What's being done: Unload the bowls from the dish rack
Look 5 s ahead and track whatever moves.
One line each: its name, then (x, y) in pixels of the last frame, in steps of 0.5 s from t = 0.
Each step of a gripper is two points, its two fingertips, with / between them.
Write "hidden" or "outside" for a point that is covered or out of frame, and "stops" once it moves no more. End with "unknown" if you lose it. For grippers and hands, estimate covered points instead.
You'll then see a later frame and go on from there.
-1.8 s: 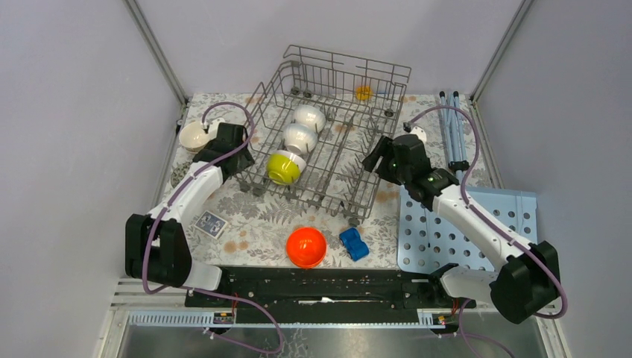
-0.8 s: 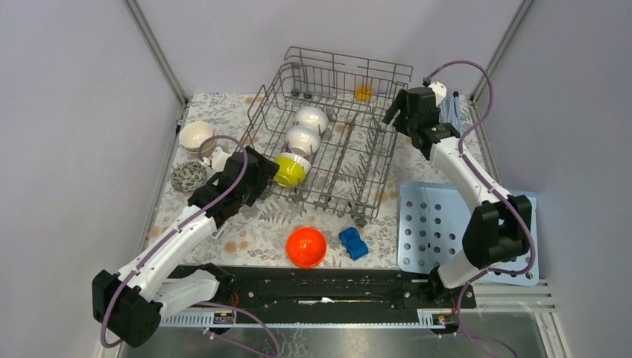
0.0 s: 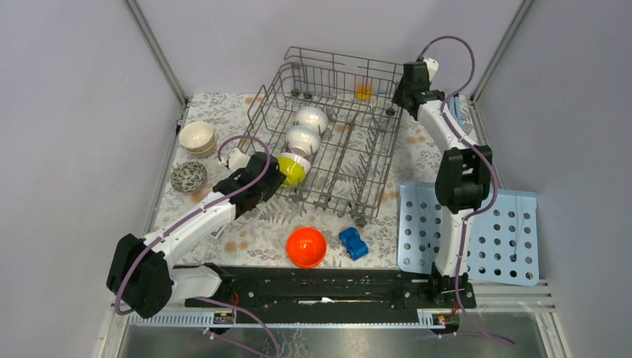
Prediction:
lime green bowl: (290, 171) (287, 169) (285, 169) (282, 168) (279, 164) (279, 159) (277, 154) (274, 150) (270, 146) (263, 147) (259, 153)
small white bowl: (295, 163) (293, 162) (292, 163) (289, 162) (288, 159) (289, 155) (287, 152) (285, 148) (281, 146) (274, 146) (270, 151)
white bowl: (311, 121) (311, 120) (314, 122) (317, 123) (321, 123) (326, 123) (328, 122) (328, 121) (325, 120) (319, 121) (315, 125)
blue toy block: (354, 243) (354, 243) (358, 251) (362, 259) stops
robot's left gripper: (274, 186)/(282, 175) (275, 178)/(277, 174) (270, 178)/(272, 174) (261, 174)/(264, 171) (256, 167)/(259, 165) (256, 160)/(258, 158) (255, 152)/(256, 151) (252, 147)/(252, 147) (246, 142)/(247, 142) (236, 144)/(247, 134) (234, 152)/(245, 141)
robot's right gripper: (399, 99)/(409, 103) (401, 108)/(401, 108) (404, 115)/(404, 115) (407, 126)/(407, 126) (409, 134)/(409, 134) (411, 140)/(411, 140) (411, 145)/(411, 145) (406, 149)/(406, 149) (399, 150)/(399, 150) (389, 151)/(389, 152) (388, 156)/(388, 156)

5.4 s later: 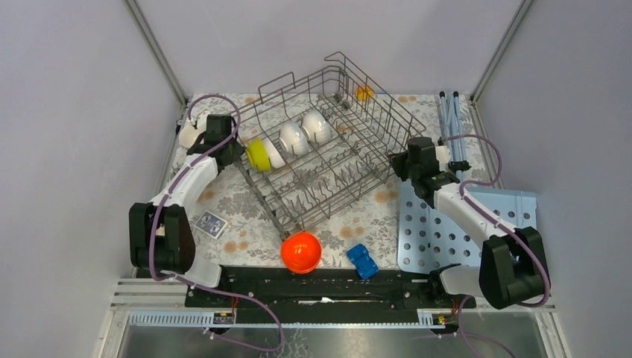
lime green bowl: (260, 155) (270, 144) (272, 143) (272, 143) (272, 143) (272, 143) (271, 143) (271, 142) (271, 141) (270, 137) (271, 133)
small white bowl: (271, 153) (281, 143) (283, 142) (283, 142) (283, 142) (283, 142) (283, 142) (283, 141) (283, 140) (282, 137) (283, 133)
white bowl: (293, 139) (305, 132) (307, 131) (307, 131) (307, 131) (307, 131) (307, 130) (307, 130) (307, 130) (305, 127) (307, 124)
white bowl: (316, 127) (328, 122) (330, 121) stops
robot's left gripper: (238, 153)/(241, 151) (250, 140)/(250, 140) (252, 140)/(262, 133) (247, 139)/(267, 124) (239, 155)/(259, 142) (255, 174)/(277, 162) (259, 177)/(271, 171) (266, 173)/(268, 172) (265, 171)/(267, 170) (262, 166)/(264, 166) (261, 161)/(262, 161)
robot's right gripper: (389, 157)/(390, 158) (381, 154)/(399, 168) (387, 161)/(411, 172) (394, 167)/(420, 176) (366, 147)/(383, 148) (335, 124)/(355, 123) (352, 124)/(377, 123) (388, 104)/(420, 108) (411, 103)/(437, 109) (418, 112)/(426, 114) (424, 122)/(428, 123)

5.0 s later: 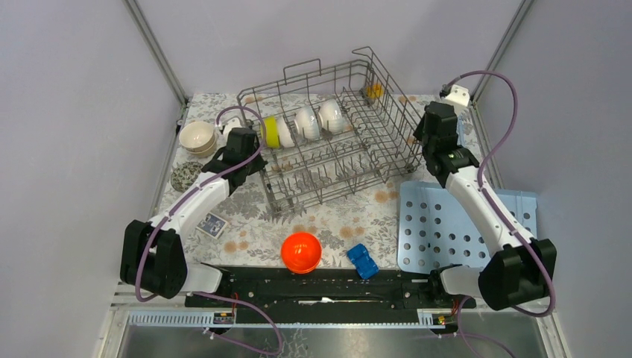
robot's left gripper: (261, 161)/(262, 161) (261, 159)/(262, 158) (259, 161)/(276, 155) (250, 167)/(269, 158) (247, 180)/(266, 171) (250, 180)/(269, 172) (256, 180)/(274, 171) (257, 184)/(275, 175) (258, 183)/(274, 174) stops
robot's right gripper: (424, 122)/(428, 123) (382, 119)/(404, 121) (326, 130)/(346, 127) (319, 122)/(336, 120) (327, 107)/(343, 107) (334, 109)/(350, 110) (331, 108)/(342, 110) (330, 107)/(336, 109) stops

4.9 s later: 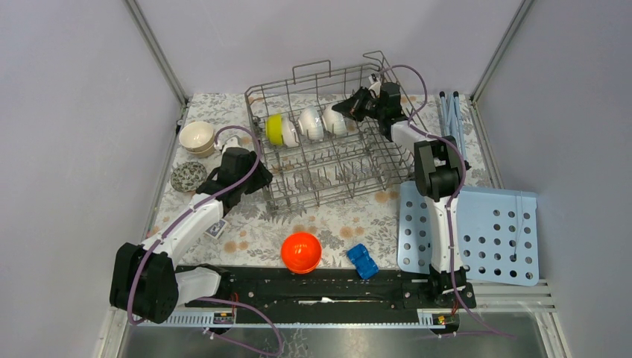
white bowl: (335, 120) (335, 120) (336, 120) (339, 122) (341, 123) (341, 123) (344, 110) (347, 89) (341, 88) (316, 114) (317, 183)
robot's left gripper: (261, 181)/(271, 175) (261, 180)/(269, 175) (260, 180)/(269, 175) (259, 181)/(269, 175) (265, 177)/(270, 174) (268, 174)/(269, 174) (269, 174)/(269, 174) (269, 174)/(269, 174) (257, 180)/(270, 172) (242, 164)/(265, 151) (230, 156)/(252, 142)
robot's right gripper: (333, 108)/(333, 108) (335, 105)/(335, 105) (336, 105)/(336, 105) (339, 107)/(339, 107) (341, 108)/(341, 108) (342, 108)/(342, 108) (343, 110)/(343, 110) (353, 72)/(353, 72) (346, 81)/(346, 81) (305, 110)/(305, 110) (303, 213)/(303, 213)

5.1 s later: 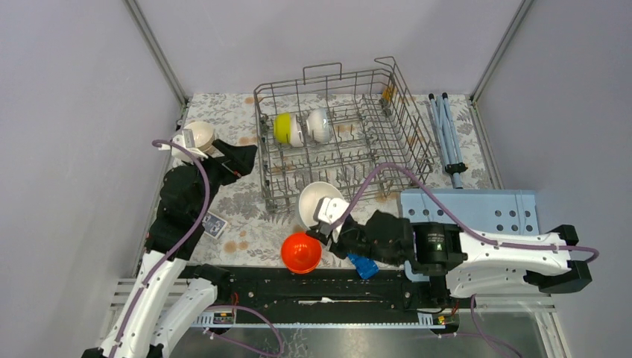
white bowl: (321, 205) (333, 218) (334, 239) (333, 240) (333, 240) (332, 240) (322, 230) (306, 213) (290, 195) (269, 187) (248, 180)
robot's left gripper: (234, 155)/(256, 145) (262, 170)/(283, 174) (302, 198)/(324, 218) (307, 208)/(330, 227) (313, 216)/(324, 224) (319, 223)/(319, 224) (317, 220)/(317, 220) (311, 201)/(311, 201) (274, 189)/(275, 189) (218, 162)/(218, 162) (204, 179)/(205, 179)
robot's right gripper: (307, 228)/(307, 228) (322, 241)/(322, 241) (330, 260)/(330, 260) (328, 263)/(328, 263) (328, 263)/(328, 263) (326, 263)/(326, 263) (319, 278)/(321, 250) (296, 279)/(310, 240) (294, 183)/(328, 167) (327, 180)/(359, 171) (338, 199)/(368, 190)

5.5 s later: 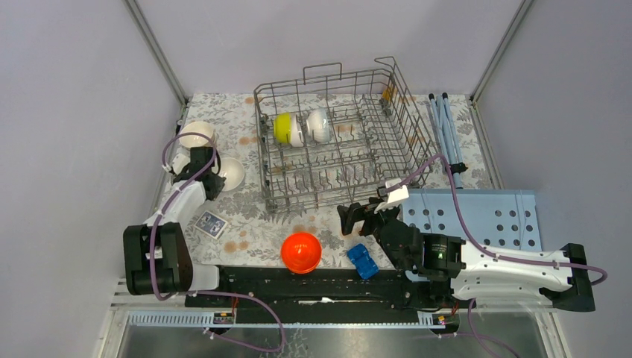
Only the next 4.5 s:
robot's left gripper: (217, 190)/(217, 189) (220, 193)/(221, 192) (220, 193)/(224, 187) (209, 182)/(223, 158) (232, 156)/(255, 140) (248, 154)/(273, 144) (250, 164)/(274, 155) (249, 166)/(270, 157) (250, 169)/(270, 160) (249, 171)/(269, 162)
robot's right gripper: (339, 205)/(368, 197) (343, 205)/(372, 198) (346, 206)/(375, 199) (340, 191)/(372, 182) (327, 128)/(359, 125) (331, 108)/(349, 110) (319, 107)/(332, 108) (318, 117)/(327, 118) (315, 123)/(319, 124) (314, 120)/(316, 121)

